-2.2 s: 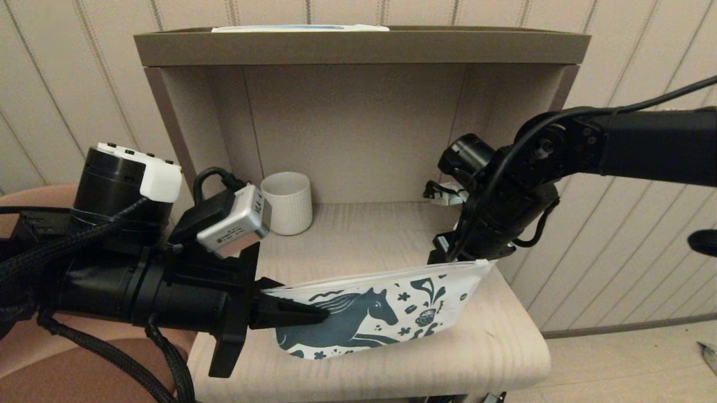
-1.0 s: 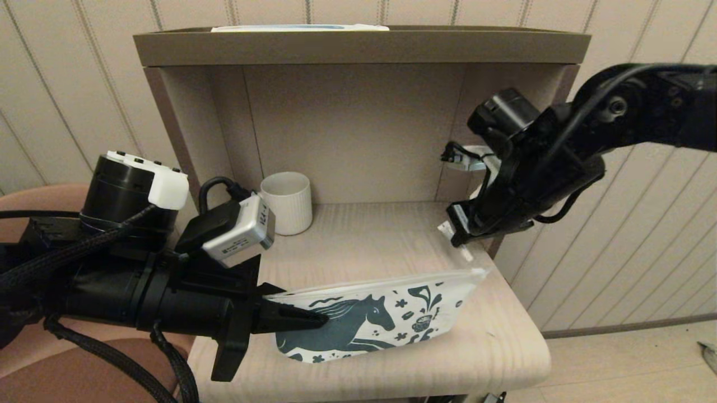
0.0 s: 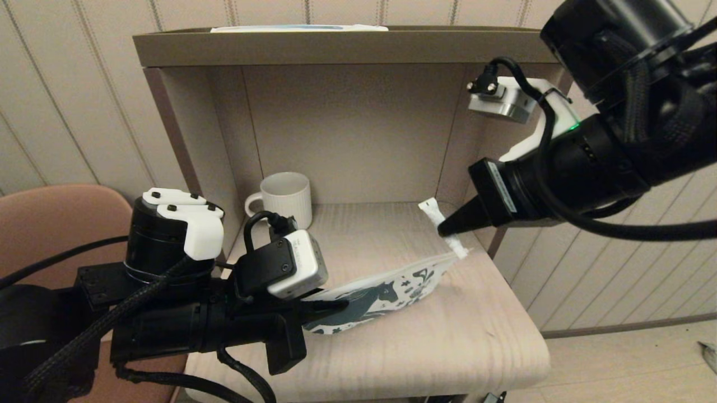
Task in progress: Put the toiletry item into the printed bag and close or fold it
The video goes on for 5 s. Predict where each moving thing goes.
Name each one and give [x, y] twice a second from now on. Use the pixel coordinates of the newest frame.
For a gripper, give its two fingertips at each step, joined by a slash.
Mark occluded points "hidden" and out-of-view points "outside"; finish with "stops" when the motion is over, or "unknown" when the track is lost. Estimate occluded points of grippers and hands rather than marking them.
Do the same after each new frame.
horse-print zip bag: [372, 294] [371, 297] [370, 300] [376, 298] [382, 301] [414, 324] [416, 316] [409, 310] [406, 306] [405, 303] [404, 299]
small white tube: [443, 227] [452, 259] [467, 296] [471, 310] [456, 288] [471, 242] [440, 234] [422, 259] [422, 269] hidden hidden
robot's left gripper: [347, 304]/[348, 306] [348, 306]/[349, 309] [349, 309]/[349, 311] [352, 305]/[353, 307] [360, 309]/[360, 311] [380, 333]/[381, 335] [379, 324]/[380, 326] [376, 318]/[376, 320] [370, 311]/[371, 313] stops
robot's right gripper: [439, 232]/[442, 232] [449, 279]/[452, 278] [465, 300]/[468, 299] [469, 318]/[472, 317] [454, 295]/[456, 294] [471, 250]/[472, 248] [442, 231]/[443, 229] [422, 267]/[423, 264] [423, 274]/[423, 271] [428, 283]/[428, 280] [426, 296]/[428, 263]

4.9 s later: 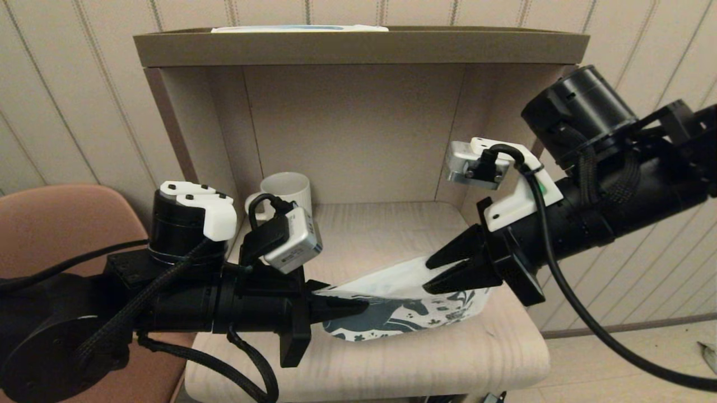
horse-print zip bag: [404, 300] [404, 298] [405, 291] [406, 269] [407, 267] [404, 262] [404, 259] [411, 263] [408, 265] [400, 259] [411, 261]
robot's left gripper: [368, 306]/[369, 308] [368, 307]/[369, 309] [369, 302]/[370, 304] [369, 281]/[370, 283] [371, 281]/[372, 283] [365, 276]/[366, 278] [363, 272]/[364, 274] [368, 275]/[369, 277] [368, 280]/[368, 282] [358, 272]/[359, 273] [362, 273]/[362, 274]
robot's right gripper: [427, 290]/[428, 267] [430, 291]/[431, 241] [478, 270]/[472, 218] [548, 269]/[530, 233] [547, 269]/[526, 235] [526, 258]/[518, 238] [514, 245]/[513, 244] [505, 237]/[504, 236] [506, 240]/[501, 230] [517, 240]/[502, 219] [487, 256]/[463, 227]

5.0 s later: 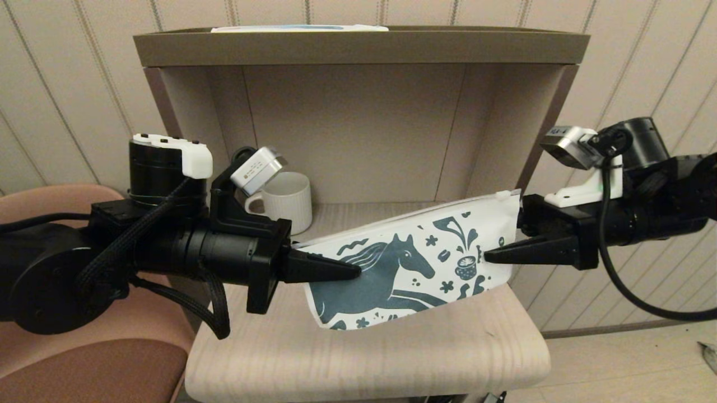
horse-print zip bag: [411, 261] [407, 265] [403, 270] [404, 271] [402, 272] [401, 272] [400, 272] stops
robot's right gripper: [487, 256]/[463, 227] [488, 265]/[461, 231] [478, 264]/[452, 225] [468, 266]/[444, 227] [467, 260]/[442, 221] [459, 251]/[444, 228] [460, 262]/[439, 228] [463, 263]/[440, 225] [457, 253]/[443, 228] [446, 247]/[445, 245] [447, 248]/[446, 246]

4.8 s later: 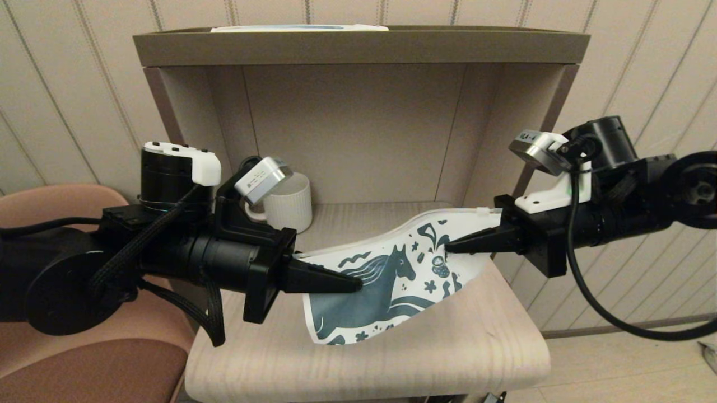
horse-print zip bag: [395, 275] [394, 271] [380, 289] [365, 308] [352, 327] [341, 340] [335, 344] [331, 343] [327, 342] [326, 336] [326, 332]
robot's left gripper: [364, 286]/[364, 287] [363, 276]/[366, 299] [356, 252]/[359, 293] [359, 238]/[361, 268] [381, 252]/[381, 253] [387, 259]/[390, 268] [385, 245]/[395, 280] [390, 245]/[410, 288] [393, 238]/[428, 283] [395, 240]/[432, 288] [394, 240]/[434, 295]
robot's right gripper: [446, 248]/[445, 247] [449, 246]/[448, 245] [443, 260]/[443, 258] [428, 287]/[427, 285] [419, 298]/[418, 296] [406, 313]/[405, 311] [397, 321]/[396, 318] [390, 321]/[390, 319] [388, 316]/[387, 314] [386, 312]/[385, 310] [382, 305]/[382, 303]

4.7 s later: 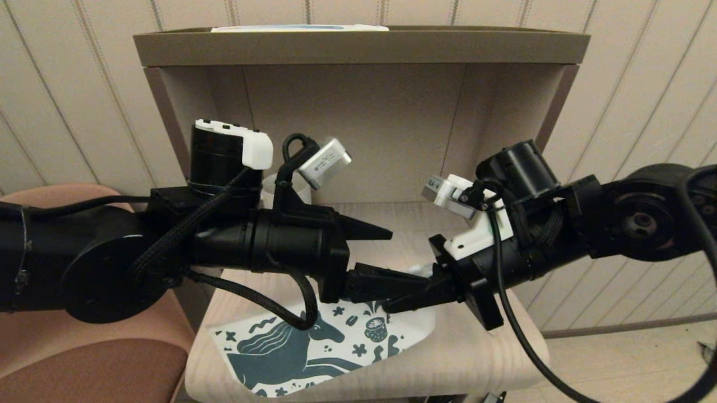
horse-print zip bag: [326, 332] [327, 331] [327, 329] [327, 329] [327, 329] [328, 328] [334, 324] [347, 315] [356, 316] [365, 313] [377, 304]
robot's left gripper: [393, 240]/[432, 290] [394, 240]/[435, 296] [393, 235]/[434, 291] [393, 236]/[435, 292] [393, 237]/[434, 293] [401, 249]/[421, 277] [409, 264]/[411, 266] [408, 271]/[410, 273] [408, 268]/[409, 270] [400, 262]/[401, 264] [389, 255]/[390, 257]
robot's right gripper: [385, 309]/[384, 307] [382, 305]/[382, 303] [383, 305]/[383, 303] [383, 305]/[383, 303] [383, 306]/[383, 304] [383, 306]/[383, 304] [382, 307]/[382, 305] [390, 293]/[390, 291] [396, 294]/[395, 292] [402, 298]/[402, 295] [415, 295]/[414, 293]

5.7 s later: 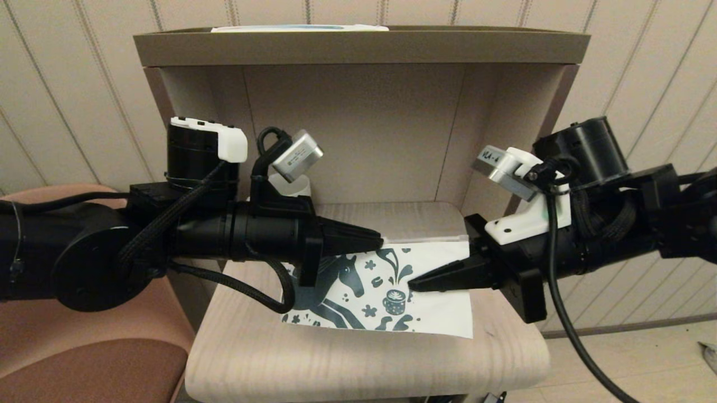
horse-print zip bag: [378, 287] [374, 281] [373, 300] [374, 284] [375, 273] [375, 272] stops
robot's left gripper: [368, 232]/[369, 233] [360, 223]/[361, 225] [359, 224]/[360, 225] [363, 220]/[364, 220] [362, 217]/[363, 218] [360, 216]/[360, 217] [366, 223]/[370, 233] [366, 225]/[375, 264] [367, 230]/[380, 277] stops
robot's right gripper: [414, 296]/[413, 293] [411, 301]/[410, 299] [413, 301]/[412, 299] [412, 301]/[411, 299] [407, 285]/[406, 282] [415, 270]/[415, 267] [417, 268]/[417, 265] [414, 268]/[414, 265] stops

